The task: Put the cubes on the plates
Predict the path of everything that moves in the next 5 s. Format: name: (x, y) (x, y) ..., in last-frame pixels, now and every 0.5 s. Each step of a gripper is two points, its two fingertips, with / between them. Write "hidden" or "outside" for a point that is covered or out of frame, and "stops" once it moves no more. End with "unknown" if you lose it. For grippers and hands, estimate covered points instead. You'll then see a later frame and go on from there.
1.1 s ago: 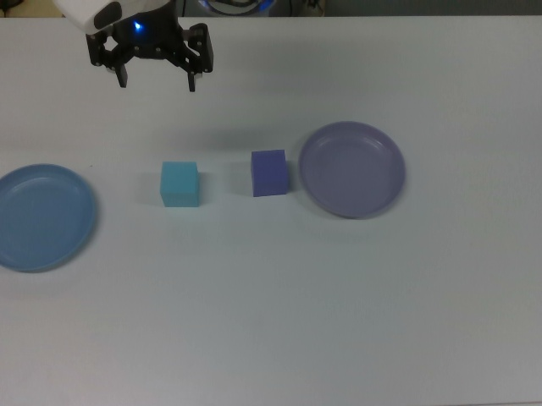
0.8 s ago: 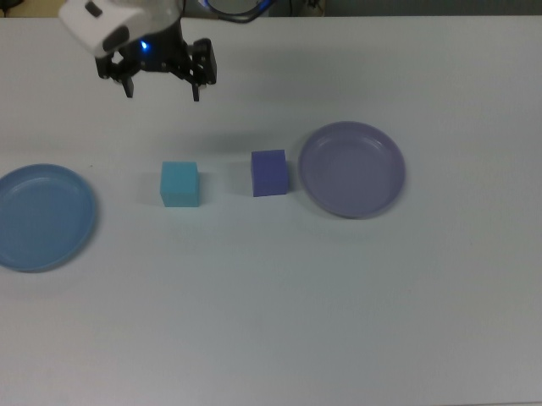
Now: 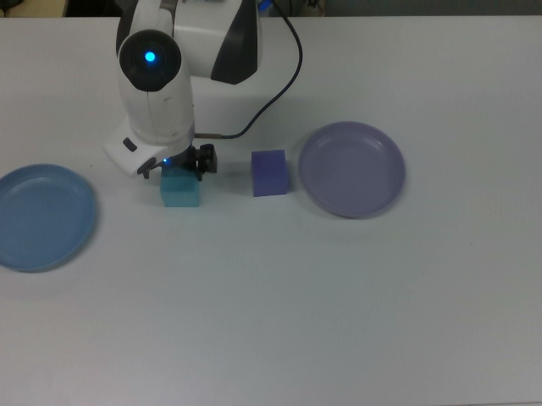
light blue cube: (180, 184) (166, 193) (16, 186) (17, 212) (19, 225) stops
purple cube: (269, 173) (269, 173) (269, 173) (269, 173) (269, 173) (269, 173) (269, 173) (266, 174) (276, 167) (308, 149) (345, 146)
gripper: (152, 175)/(200, 177) (153, 187)/(185, 190) (11, 176)/(46, 186) (4, 199)/(36, 210) (2, 189)/(52, 206) (135, 118)/(189, 120) (236, 144)/(286, 140) (239, 175)/(285, 175) (241, 181)/(273, 182) (278, 154)/(311, 153) (335, 146)/(365, 146)

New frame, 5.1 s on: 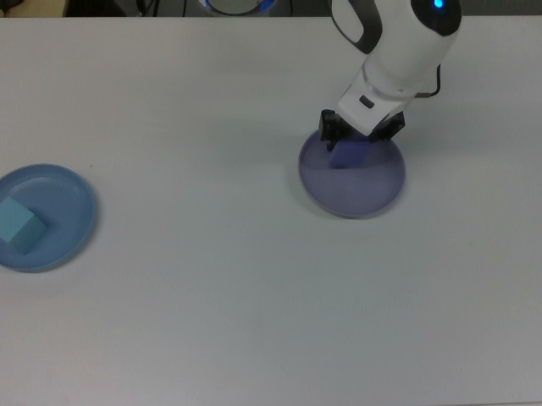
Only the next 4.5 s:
gripper: (333, 148)/(363, 148) (329, 144)/(375, 145) (231, 77)/(290, 85) (119, 34)/(184, 45) (126, 40)/(191, 50) (130, 42)/(195, 50) (129, 44)/(194, 47) (131, 52)/(195, 55) stops

